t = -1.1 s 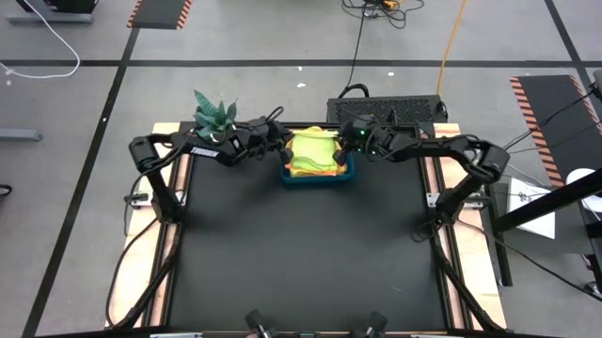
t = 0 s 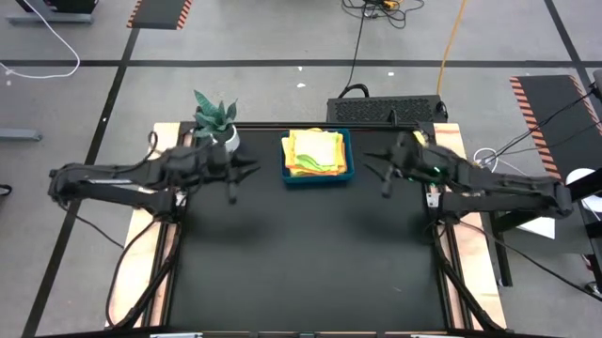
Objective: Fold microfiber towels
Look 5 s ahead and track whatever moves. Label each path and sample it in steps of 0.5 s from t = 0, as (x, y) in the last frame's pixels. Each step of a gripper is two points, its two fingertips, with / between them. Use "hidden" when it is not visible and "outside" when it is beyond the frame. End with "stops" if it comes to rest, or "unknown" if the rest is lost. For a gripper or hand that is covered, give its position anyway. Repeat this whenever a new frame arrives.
left gripper: (261, 168)/(259, 160) (229, 197)/(229, 195) (231, 201)/(231, 199) (231, 203)/(231, 201) stops
right gripper: (364, 154)/(363, 164) (390, 178)/(390, 185) (389, 195)/(389, 197) (382, 192)/(382, 194) stops

